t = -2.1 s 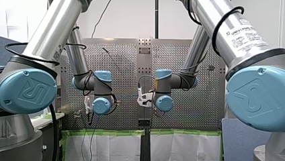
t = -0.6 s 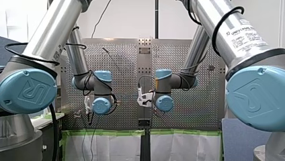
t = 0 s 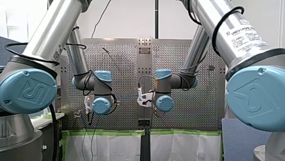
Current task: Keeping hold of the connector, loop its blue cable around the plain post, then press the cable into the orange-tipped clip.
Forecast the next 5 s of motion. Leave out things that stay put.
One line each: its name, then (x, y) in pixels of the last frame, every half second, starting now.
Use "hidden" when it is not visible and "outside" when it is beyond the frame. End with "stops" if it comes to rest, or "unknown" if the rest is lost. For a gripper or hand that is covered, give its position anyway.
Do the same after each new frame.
blue cable with connector: (111, 109) (111, 109) (111, 109) (110, 109) (109, 111) (111, 105) (110, 96) (106, 85) (102, 78) (97, 74) (94, 76)
robot's left gripper: (112, 98) (112, 98) (112, 98) (111, 99) (111, 99) (113, 91) (109, 77) (107, 59) (102, 40) (95, 24) (94, 29)
robot's right gripper: (153, 95) (153, 95) (153, 95) (155, 101) (155, 109) (153, 97) (152, 77) (147, 53) (145, 43) (141, 42) (139, 45)

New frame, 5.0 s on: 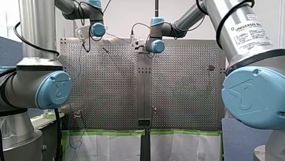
blue cable with connector: (94, 76) (94, 79) (95, 82) (96, 86) (100, 88) (104, 91) (104, 92) (104, 94) (108, 96) (111, 98) (113, 97)
robot's left gripper: (94, 29) (90, 41) (83, 57) (90, 66) (94, 66) (95, 67) stops
robot's right gripper: (139, 45) (138, 50) (139, 55) (139, 65) (139, 78) (142, 98) (149, 113) (160, 125) (169, 138) (173, 156) (175, 148)

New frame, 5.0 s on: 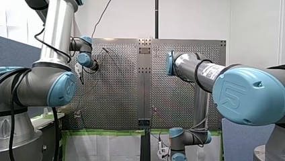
blue cable with connector: (113, 97) (114, 95) (113, 93) (113, 91) (112, 90) stops
robot's left gripper: (96, 67) (96, 68) (96, 68) (97, 69) (93, 72) (91, 71) (89, 72) (90, 69) (91, 68) (91, 63) (94, 65)
robot's right gripper: (175, 148) (177, 141) (176, 130) (174, 114) (172, 100) (174, 100) (175, 111) stops

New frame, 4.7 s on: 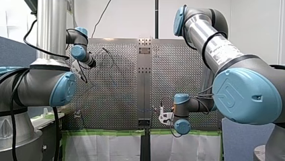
robot's left gripper: (93, 64) (93, 63) (94, 59) (92, 40) (91, 34) (95, 35) (100, 40) (102, 41) (99, 44) (98, 44) (103, 43)
robot's right gripper: (175, 112) (175, 112) (175, 112) (176, 112) (175, 120) (175, 120) (175, 120) (174, 121) stops

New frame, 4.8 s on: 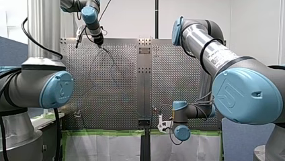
robot's left gripper: (101, 44) (108, 45) (119, 51) (117, 54) (118, 51) (118, 57) (116, 63) (115, 67) (116, 77) (114, 79) (117, 81)

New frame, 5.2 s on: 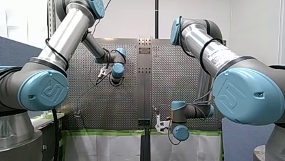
robot's left gripper: (117, 81) (117, 86) (119, 90) (123, 100) (126, 106) (131, 116) (135, 116) (140, 118) stops

